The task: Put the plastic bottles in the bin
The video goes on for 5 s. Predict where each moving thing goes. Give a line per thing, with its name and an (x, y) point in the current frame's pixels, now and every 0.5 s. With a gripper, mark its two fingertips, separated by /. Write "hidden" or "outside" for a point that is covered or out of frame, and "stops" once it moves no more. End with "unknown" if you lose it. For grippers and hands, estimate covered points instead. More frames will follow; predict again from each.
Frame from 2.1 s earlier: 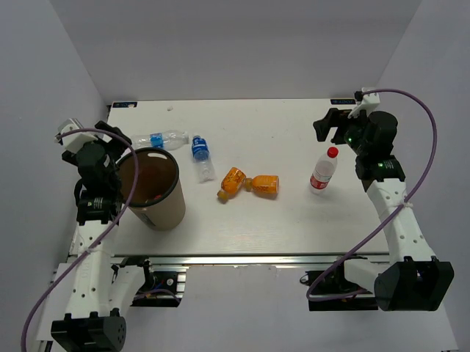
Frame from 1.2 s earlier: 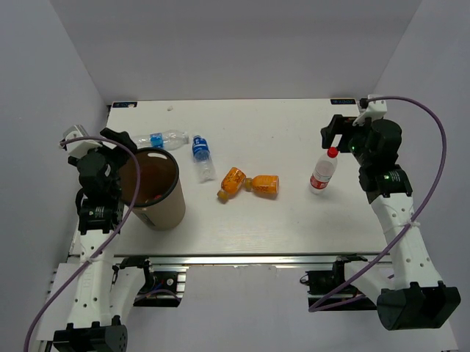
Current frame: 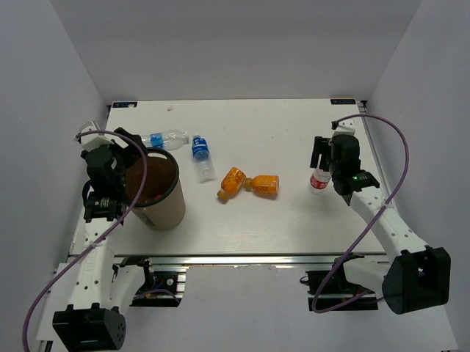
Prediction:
red-labelled clear bottle: (323, 172) (324, 164) (274, 150) (191, 155) (158, 163) (140, 181) (139, 181) (140, 179) (142, 175) stops
clear bottle with light blue label: (159, 140) (159, 140) (159, 140) (159, 140) (159, 140) (159, 140) (159, 140) (159, 140) (161, 142) (162, 143) (152, 133)
robot's left gripper: (115, 149)/(137, 136) (116, 148)/(138, 135) (115, 149)/(137, 135) (111, 151)/(131, 135) (108, 151)/(129, 134) (107, 144)/(129, 128) (124, 93)/(146, 97) (145, 120)/(158, 129) (152, 136)/(163, 146) (158, 147)/(166, 154) (158, 146)/(164, 152)
robot's right gripper: (315, 155)/(337, 156) (322, 152)/(333, 153) (284, 101)/(292, 93) (191, 145)/(192, 133) (158, 155)/(158, 142) (161, 160)/(167, 132) (248, 128)/(267, 107) (260, 132)/(280, 116) (260, 136)/(279, 122) (263, 137)/(283, 121) (265, 138)/(285, 123)

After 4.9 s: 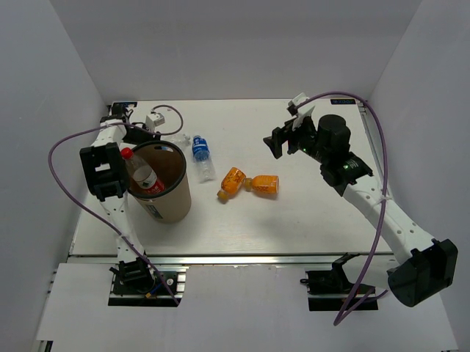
clear bottle with light blue label: (162, 142) (129, 111) (106, 78) (138, 124) (163, 151) (167, 172) (167, 171) (167, 170) (167, 170) hidden hidden
small orange bottle: (263, 185) (263, 185) (263, 185) (263, 185) (263, 185) (263, 185) (263, 185) (263, 183) (264, 179) (204, 176) (144, 175)
robot's left gripper: (160, 149)/(165, 155) (128, 113)/(138, 117) (101, 79)/(116, 78) (137, 127)/(148, 130) (162, 149)/(171, 154) (155, 149)/(172, 156) (140, 126)/(160, 127) (104, 130)/(124, 112) (94, 142)/(114, 122) (95, 149)/(113, 129) (96, 150)/(113, 129)
robot's right gripper: (264, 138)/(284, 123) (267, 138)/(287, 123) (260, 153)/(277, 139) (262, 161)/(278, 147) (260, 162)/(276, 148) (260, 162)/(277, 148) (258, 182)/(270, 163) (264, 194)/(274, 178) (267, 192)/(276, 180) (219, 153)/(226, 131) (155, 188)/(154, 166)

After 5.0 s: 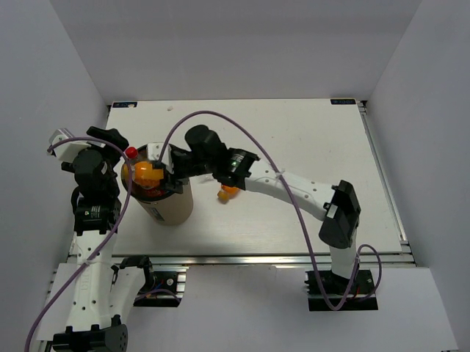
clear bottle with dark blue label: (203, 158) (203, 158) (203, 158) (203, 158) (203, 158) (205, 159) (207, 160) (208, 161) (216, 135) (180, 107) (160, 137)
small orange bottle: (144, 174) (150, 190) stops
robot's left gripper: (96, 150)/(113, 129) (97, 149)/(115, 129) (133, 121)/(153, 110) (218, 110)/(244, 107) (210, 130)/(232, 123) (194, 141)/(213, 132) (191, 155)/(209, 147) (196, 156)/(210, 150) (213, 124)/(231, 121) (175, 92)/(197, 93) (151, 127)/(173, 124)
robot's right gripper: (156, 186)/(155, 164) (157, 189)/(156, 160) (203, 157)/(218, 132) (262, 153)/(285, 142) (282, 157)/(306, 151) (281, 160)/(304, 154) (282, 160)/(305, 154) (283, 159)/(306, 153) (283, 160)/(307, 154) (282, 161)/(305, 155) (280, 163)/(303, 157)

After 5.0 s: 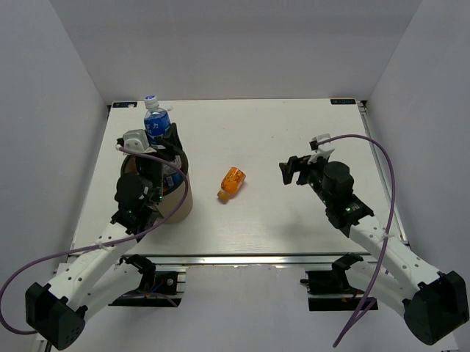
red-labelled clear bottle: hidden (146, 168) (147, 169) (148, 169) (147, 170) (147, 175) (146, 183) stops
clear bottle with dark blue label: (161, 136) (156, 148) (167, 159) (170, 159) (174, 159) (175, 161) (175, 166) stops
robot's left gripper: (152, 125)/(174, 122) (146, 140)/(167, 136) (160, 154)/(180, 153) (160, 155)/(185, 155) (164, 144)/(190, 143) (167, 134)/(182, 133) (172, 143)/(172, 143) (166, 149)/(168, 149) (128, 142)/(153, 129) (95, 134)/(115, 116) (90, 158)/(104, 137)
robot's right gripper: (280, 163)/(303, 157) (279, 164)/(302, 158) (278, 165)/(300, 158) (275, 167)/(297, 160) (274, 168)/(295, 160) (274, 168)/(295, 160) (272, 169)/(293, 161) (265, 169)/(284, 160) (237, 179)/(257, 177) (228, 174)/(248, 178) (224, 175)/(241, 178)

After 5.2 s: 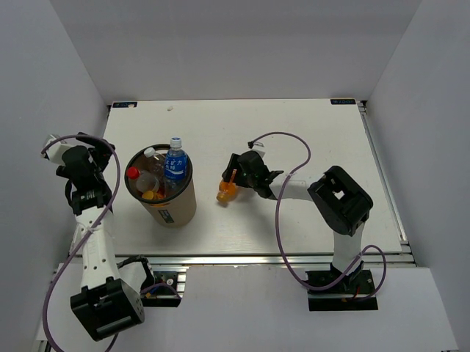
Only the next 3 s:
small orange bottle: (229, 185) (231, 180) (223, 152) (179, 139) (168, 159) (156, 179) (154, 184)
robot's left gripper: (89, 162)/(102, 140) (93, 164)/(106, 143) (98, 162)/(111, 142) (97, 164)/(109, 143) (97, 167)/(110, 146) stops
robot's right gripper: (224, 175)/(240, 179) (225, 170)/(241, 172) (223, 141)/(240, 131) (160, 141)/(173, 117) (142, 176)/(149, 152) (143, 182)/(150, 154) (203, 110)/(221, 87)

